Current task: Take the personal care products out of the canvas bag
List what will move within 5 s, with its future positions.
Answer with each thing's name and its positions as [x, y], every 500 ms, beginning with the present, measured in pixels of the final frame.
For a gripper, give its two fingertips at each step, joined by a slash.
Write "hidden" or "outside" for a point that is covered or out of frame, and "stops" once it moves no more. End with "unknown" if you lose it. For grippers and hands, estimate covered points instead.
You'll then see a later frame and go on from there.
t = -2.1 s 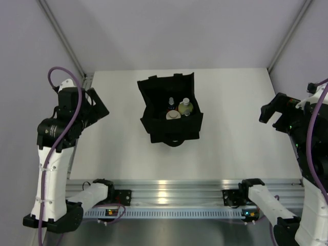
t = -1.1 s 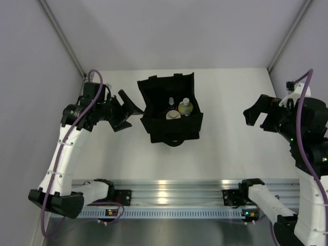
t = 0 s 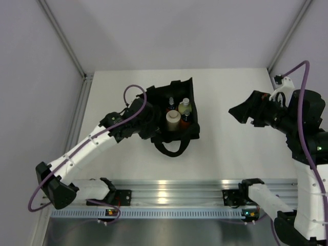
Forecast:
robot's left gripper: [160, 132]/[160, 132] [164, 135]/[165, 135] [163, 135]/[163, 135] [164, 133]/[164, 133] [166, 133]/[166, 133] [166, 133]/[167, 133] [167, 132]/[167, 132] stops
robot's right gripper: [230, 110]/[244, 112] [185, 111]/[194, 108] [170, 107]/[178, 106] [177, 110]/[185, 109] [179, 112]/[189, 110] [181, 112]/[192, 109] [182, 112]/[192, 110] [184, 112]/[190, 111] [185, 112]/[191, 111] [185, 115]/[191, 112] [184, 115]/[189, 113]

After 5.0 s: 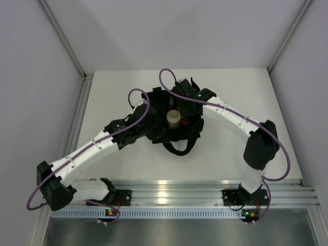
orange bottle with blue top: [186, 118] [186, 118] [186, 117] [187, 117] [187, 116] [188, 115] [188, 113] [188, 110] [187, 107] [190, 99] [200, 87]
robot's right gripper: [185, 115]/[189, 113] [185, 114]/[189, 113] [186, 114]/[190, 113] [186, 114]/[190, 112] [187, 113]/[190, 111] [187, 112]/[191, 110] [186, 107]/[190, 106] [185, 101]/[189, 99] [184, 99]/[189, 97] [189, 89]/[193, 87] [198, 74]/[204, 72]

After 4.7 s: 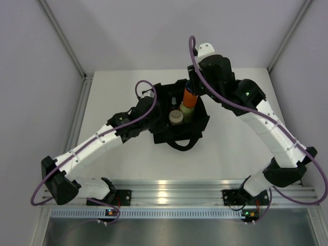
orange bottle with blue top: [191, 94] [205, 83] [221, 96] [230, 107] [224, 112] [221, 114] stops
robot's left gripper: [170, 126]/[171, 125] [170, 126]/[170, 126] [169, 126]/[170, 126] [169, 126]/[169, 126] [170, 127]/[170, 127] [169, 127]/[170, 127] [169, 128]/[170, 127] [169, 128]/[170, 127] [167, 127]/[167, 127] [166, 132]/[166, 132] [165, 134]/[165, 134]
robot's right gripper: [191, 84]/[196, 82] [206, 70]/[212, 69] [229, 76]/[234, 76] [231, 99]/[235, 99] [225, 99]/[230, 99] [222, 106]/[226, 106] [219, 105]/[229, 106] [219, 89]/[231, 90] [186, 87]/[198, 86] [170, 112]/[181, 109] [171, 117]/[183, 114]

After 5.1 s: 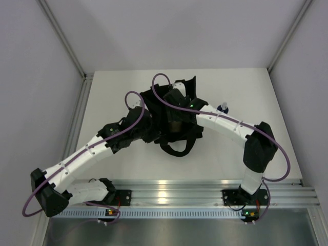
cream bottle: [175, 122] [175, 122] [175, 122] [176, 122] [177, 119] [178, 113] [181, 108] [183, 101] [189, 92] [221, 78] [237, 89]
robot's right gripper: [172, 117]/[183, 114] [171, 117]/[181, 114] [172, 115]/[178, 114] [172, 115]/[178, 113] [173, 112]/[179, 110] [174, 103]/[180, 100] [177, 100]/[183, 97] [178, 91]/[185, 88] [186, 80]/[194, 77] [223, 64]/[231, 63] [237, 76]/[245, 77]

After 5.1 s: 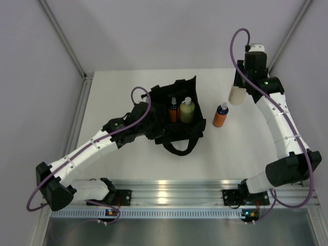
cream bottle: [239, 91] [240, 104] [237, 112] [235, 118] stops
robot's right gripper: [238, 79]/[246, 80] [240, 93]/[247, 95] [236, 105]/[242, 106] [235, 103]/[245, 105] [230, 80]/[240, 81] [182, 85]/[190, 83] [169, 100]/[177, 98] [168, 98]/[176, 96] [168, 98]/[176, 97] [169, 102]/[177, 101] [170, 102]/[176, 101]

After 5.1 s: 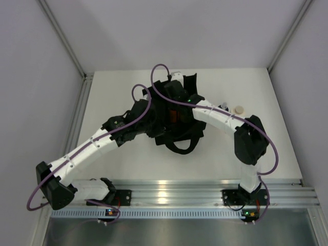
orange bottle with blue top: [173, 110] [173, 110] [174, 110] [175, 107] [177, 104] [181, 97] [202, 86] [232, 75] [243, 84] [236, 98] [233, 105]
robot's right gripper: [170, 102]/[175, 101] [170, 101]/[175, 101] [172, 101]/[176, 101] [173, 95]/[178, 95] [176, 93]/[180, 91] [179, 83]/[183, 81] [192, 69]/[198, 67] [234, 56]/[240, 56] [246, 71]/[251, 72] [238, 88]/[242, 88] [233, 93]/[240, 94]

